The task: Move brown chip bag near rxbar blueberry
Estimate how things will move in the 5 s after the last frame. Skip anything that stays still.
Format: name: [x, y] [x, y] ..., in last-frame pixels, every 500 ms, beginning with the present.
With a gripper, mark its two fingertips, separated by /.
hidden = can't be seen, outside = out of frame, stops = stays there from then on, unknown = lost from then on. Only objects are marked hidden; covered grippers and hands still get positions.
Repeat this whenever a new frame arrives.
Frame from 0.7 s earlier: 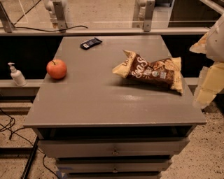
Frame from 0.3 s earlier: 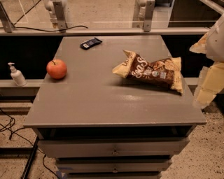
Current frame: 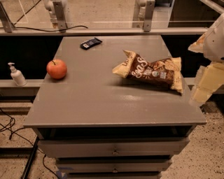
brown chip bag: [151, 71] [151, 71] [151, 71] [151, 71] [150, 73] [150, 70] [148, 54] [149, 51] [146, 45] [140, 33] [124, 29]
robot gripper with yellow fingers: [194, 104]/[189, 49] [177, 95]/[178, 48] [162, 91]/[166, 51] [151, 90]/[156, 56] [147, 84]/[150, 63] [147, 72]/[147, 63] [149, 50]/[149, 44] [150, 48]/[150, 42] [148, 42]/[148, 37] [142, 32]/[142, 27] [126, 28]/[126, 23]

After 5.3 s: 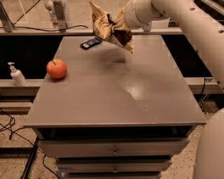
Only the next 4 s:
brown chip bag: [112, 30] [101, 35] [101, 35] [106, 35] [109, 35] [111, 35] stops
robot gripper with yellow fingers: [114, 29]/[114, 23] [103, 34]/[103, 28] [103, 34]/[103, 28] [107, 33]/[106, 28] [110, 33]/[110, 28] [113, 36]/[111, 27] [115, 39]/[112, 26] [123, 47]/[117, 15] [129, 49]/[126, 8]

